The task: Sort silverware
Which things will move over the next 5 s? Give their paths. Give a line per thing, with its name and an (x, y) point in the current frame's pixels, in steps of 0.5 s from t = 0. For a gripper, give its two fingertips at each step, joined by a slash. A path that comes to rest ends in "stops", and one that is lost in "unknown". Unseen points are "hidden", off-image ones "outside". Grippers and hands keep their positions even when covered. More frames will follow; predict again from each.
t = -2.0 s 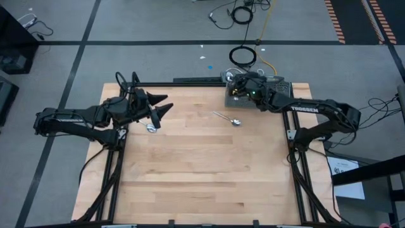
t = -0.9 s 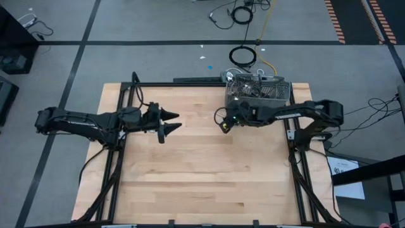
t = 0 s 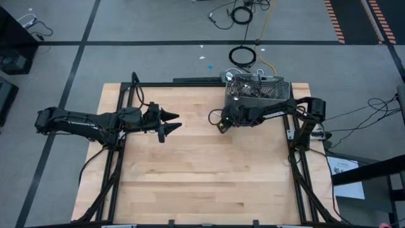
metal spoon: (228, 118) (226, 122) (201, 142) (197, 144) (196, 144) (196, 144) (198, 146) stops
robot's left gripper: (180, 116)/(182, 124) (181, 119)/(182, 128) (186, 131)/(185, 143) (191, 134)/(188, 145) (192, 135)/(189, 145) (191, 136)/(189, 143) (192, 140)/(191, 144) (192, 141)/(192, 142) (192, 142)/(192, 142) (192, 144)/(192, 145) (193, 140)/(192, 144)
robot's right gripper: (224, 124)/(228, 121) (224, 126)/(224, 126) (200, 143)/(200, 143) (194, 146)/(194, 146) (195, 146)/(195, 146) (195, 145)/(195, 145) (196, 146)/(196, 146) (197, 146)/(197, 146) (196, 147)/(196, 147) (196, 149)/(196, 149) (194, 149)/(194, 149)

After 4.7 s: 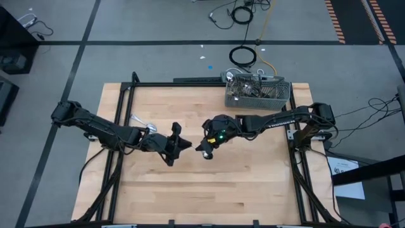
metal spoon: (196, 149) (197, 149) (197, 149) (197, 150) (192, 140) (185, 128) (178, 116) (187, 115) (194, 112) stops
robot's left gripper: (192, 143)/(192, 145) (194, 141)/(193, 145) (194, 140)/(193, 143) (192, 143)/(192, 143) (193, 143)/(192, 143) (191, 141)/(191, 142) (181, 124)/(181, 124) (188, 128)/(188, 128) (198, 130)/(197, 130) (199, 126)/(199, 127) (199, 126)/(198, 128)
robot's right gripper: (196, 150)/(196, 150) (195, 149)/(195, 149) (195, 148)/(195, 148) (195, 149)/(195, 149) (194, 149)/(195, 147) (199, 135)/(199, 129) (207, 121)/(205, 110) (194, 119)/(191, 108) (194, 122)/(190, 111) (195, 121)/(191, 112) (192, 115)/(192, 115)

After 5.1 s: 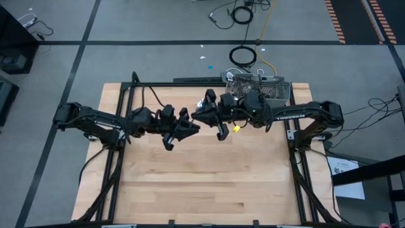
metal spoon: (197, 111) (218, 79) (238, 75) (235, 81) (234, 83) stops
robot's left gripper: (200, 127)/(199, 130) (201, 132)/(201, 135) (186, 124)/(187, 127) (176, 115)/(178, 119) (175, 117)/(177, 120) (172, 125)/(173, 129) (157, 125)/(155, 131) (148, 120)/(144, 126) (151, 122)/(147, 128) (148, 126)/(145, 131) (162, 129)/(161, 130)
robot's right gripper: (193, 116)/(192, 115) (212, 82)/(212, 82) (235, 71)/(235, 71) (234, 76)/(234, 76) (231, 84)/(233, 83) (233, 79)/(239, 76) (224, 98)/(228, 93) (222, 115)/(224, 109) (222, 119)/(224, 112) (222, 117)/(224, 111) (223, 112)/(225, 107)

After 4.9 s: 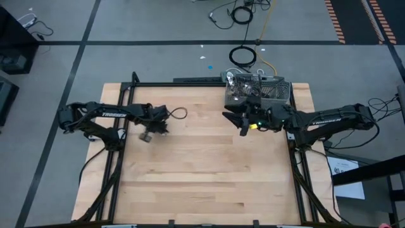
metal spoon: hidden (177, 132) (176, 137) (174, 146) (181, 146) (187, 142) (191, 136) (196, 130) (201, 124) (221, 104) (234, 90)
robot's left gripper: (155, 128)/(155, 128) (178, 139)/(178, 139) (181, 135)/(181, 135) (171, 147)/(171, 147) (180, 143)/(180, 143) (188, 139)/(188, 139) (190, 135)/(190, 135) (192, 136)/(190, 138) (193, 125)/(190, 131) (191, 111)/(189, 116) (190, 107)/(191, 111)
robot's right gripper: (222, 113)/(224, 107) (221, 117)/(223, 112) (196, 133)/(199, 127) (186, 147)/(188, 139) (186, 150)/(186, 142) (184, 147)/(186, 139) (184, 143)/(185, 138) (184, 140)/(184, 140) (196, 128)/(196, 128) (219, 108)/(219, 108) (231, 97)/(231, 97)

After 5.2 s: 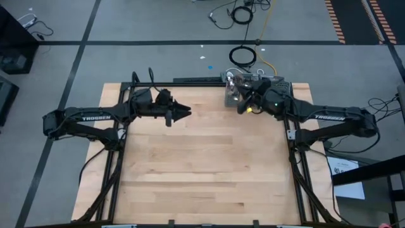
robot's left gripper: (191, 109)/(191, 113) (191, 109)/(192, 113) (192, 115)/(192, 120) (192, 119)/(192, 124) (192, 119)/(192, 124) (189, 108)/(187, 113) (168, 98)/(168, 105) (155, 101)/(155, 107) (153, 106)/(154, 112) (153, 110)/(154, 115) (158, 115)/(158, 120)
robot's right gripper: (236, 88)/(236, 88) (233, 75)/(233, 75) (230, 77)/(230, 77) (229, 80)/(232, 79) (230, 76)/(237, 73) (223, 94)/(225, 88) (224, 115)/(224, 108) (229, 124)/(230, 116) (233, 126)/(234, 119) (245, 125)/(245, 119) (246, 129)/(247, 124)

